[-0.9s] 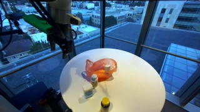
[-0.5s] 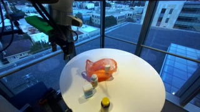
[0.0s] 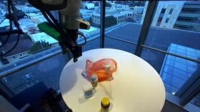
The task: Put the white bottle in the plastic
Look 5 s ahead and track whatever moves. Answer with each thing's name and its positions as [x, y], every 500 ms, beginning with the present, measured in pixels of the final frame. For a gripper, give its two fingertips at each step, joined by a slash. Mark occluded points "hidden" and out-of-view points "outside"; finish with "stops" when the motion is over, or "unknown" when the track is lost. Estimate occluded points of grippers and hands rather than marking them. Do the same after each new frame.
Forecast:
white bottle with yellow label: [94, 81] [94, 81] [94, 81] [94, 81] [94, 81] [94, 81] [94, 81] [95, 79] [97, 72] [99, 66] [100, 62]
gripper: [75, 62]/[65, 55] [86, 68]/[76, 62] [91, 76]/[83, 70] [95, 80]/[87, 74] [98, 80]/[90, 75] [100, 80]/[92, 74] [98, 80]/[92, 76] [96, 78]/[92, 75] [98, 71]/[94, 69] [102, 64]/[98, 62] [102, 59]/[98, 58]

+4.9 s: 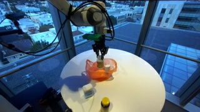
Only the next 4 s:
white bottle with yellow label: [100, 62] [100, 62] [99, 62] [101, 64] [103, 66] [103, 68] stops
gripper: [102, 59]/[98, 58] [101, 59]/[97, 57] [101, 59]/[97, 58] [103, 62]/[99, 61] [105, 65]/[101, 63] [106, 65]/[102, 64] [106, 67]/[102, 65] [109, 64]/[101, 60] [108, 57]/[99, 54]

